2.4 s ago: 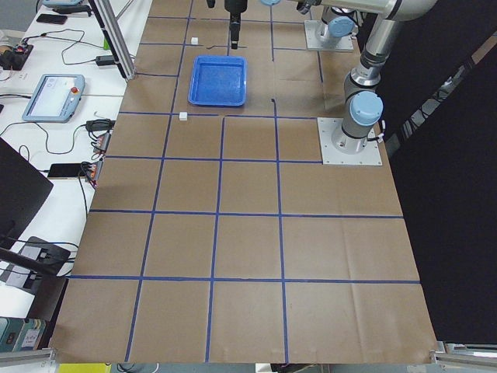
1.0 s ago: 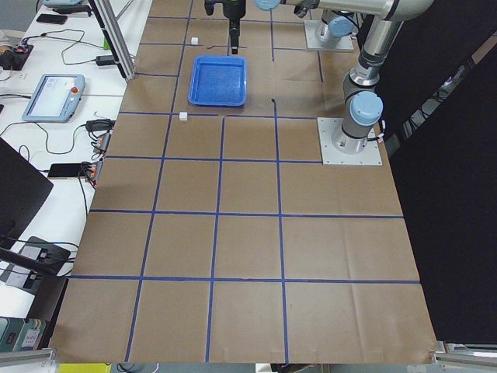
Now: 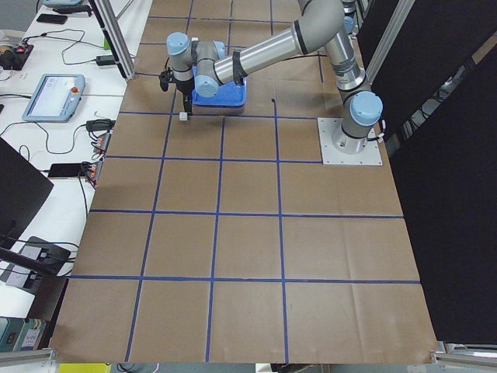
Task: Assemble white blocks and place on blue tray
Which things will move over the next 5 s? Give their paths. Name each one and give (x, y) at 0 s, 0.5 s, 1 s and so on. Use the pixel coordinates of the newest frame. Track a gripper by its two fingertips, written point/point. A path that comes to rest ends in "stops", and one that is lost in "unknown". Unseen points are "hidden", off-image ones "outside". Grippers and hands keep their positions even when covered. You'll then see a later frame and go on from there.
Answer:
small white block: (183, 116) (183, 116) (182, 117) (184, 113) (194, 99) (205, 85) (214, 79) (220, 78) (221, 81) stops
left gripper: outside outside outside outside outside (184, 17)/(200, 17) (184, 24)/(201, 24) (184, 33)/(202, 33) (186, 37)/(204, 37) (188, 40)/(204, 40) (190, 41)/(200, 41)
right gripper: (189, 115)/(186, 106) (188, 122)/(185, 111) (186, 123)/(184, 115) (187, 118)/(186, 112) (195, 104)/(198, 99) (203, 90)/(209, 86) (211, 84)/(219, 80) (217, 83)/(225, 81) (218, 85)/(225, 83) (217, 86)/(227, 84) (213, 83)/(229, 81)

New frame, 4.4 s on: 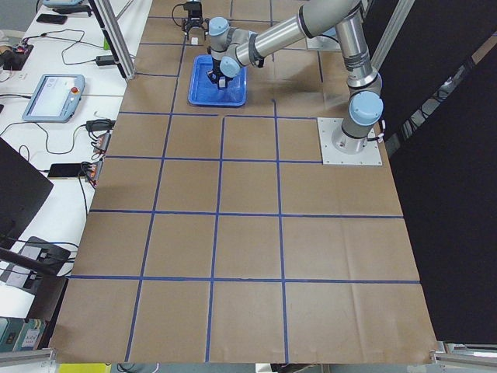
small white block: (194, 40) (194, 40) (193, 35) (191, 27) (199, 35) (207, 43) (215, 52) (217, 61) (219, 71) (221, 77) (222, 78)
left gripper: (187, 40)/(205, 40) (189, 41)/(201, 41) (189, 36)/(198, 36) (186, 27)/(196, 27) (194, 35)/(204, 35) (203, 43)/(212, 44) (211, 51)/(220, 52) (213, 61)/(222, 62) (214, 71)/(224, 72) (216, 76)/(225, 77) (217, 78)/(227, 79)
right gripper: (218, 87)/(226, 85) (214, 84)/(228, 82) (219, 72)/(237, 68) (228, 54)/(250, 49) (233, 52)/(249, 46) (238, 51)/(247, 44) (244, 50)/(246, 42) stops

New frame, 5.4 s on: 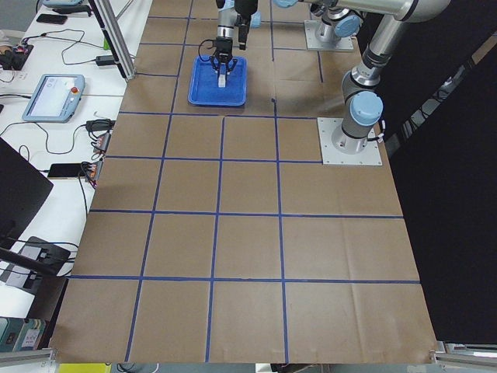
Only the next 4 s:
left gripper: (217, 78)/(227, 79) (217, 78)/(227, 79) (217, 78)/(227, 79) (217, 78)/(227, 79) (216, 78)/(227, 79) (216, 77)/(228, 78) (213, 72)/(227, 74) (210, 52)/(224, 56) (219, 25)/(224, 27)

